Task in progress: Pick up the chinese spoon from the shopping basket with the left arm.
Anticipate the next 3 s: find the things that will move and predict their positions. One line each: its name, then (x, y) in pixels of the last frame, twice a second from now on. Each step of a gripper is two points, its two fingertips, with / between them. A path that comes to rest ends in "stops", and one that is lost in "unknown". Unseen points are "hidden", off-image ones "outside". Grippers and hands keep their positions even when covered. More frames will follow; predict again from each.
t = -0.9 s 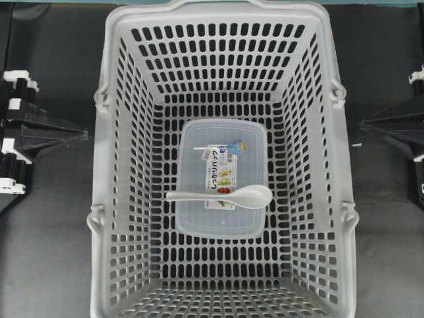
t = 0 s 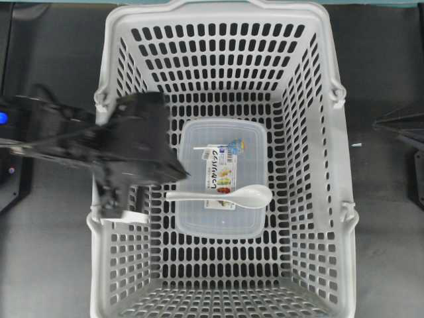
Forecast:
white chinese spoon: (225, 197) (225, 197) (225, 197) (225, 197) (234, 197) (238, 193) (238, 191)
robot's left gripper: (180, 170)/(179, 175) (203, 189)/(203, 194) (213, 176)/(207, 224) (212, 190)/(209, 214) (218, 189)/(217, 199) (219, 180)/(218, 192) (218, 179)/(217, 191)
robot's right gripper: (381, 130)/(380, 119) (382, 146)/(381, 103) stops

